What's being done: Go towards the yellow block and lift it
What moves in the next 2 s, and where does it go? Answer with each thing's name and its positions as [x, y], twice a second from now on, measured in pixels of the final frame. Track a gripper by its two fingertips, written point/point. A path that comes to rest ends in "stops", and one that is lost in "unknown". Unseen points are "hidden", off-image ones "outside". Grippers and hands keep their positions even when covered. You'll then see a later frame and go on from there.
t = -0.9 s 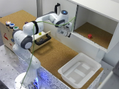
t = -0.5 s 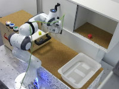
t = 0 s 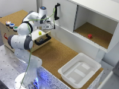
gripper: [47, 28]/[40, 28] [44, 29]/[38, 30] [44, 31]/[38, 31] [43, 32]/[38, 32] [42, 31]/[39, 31]

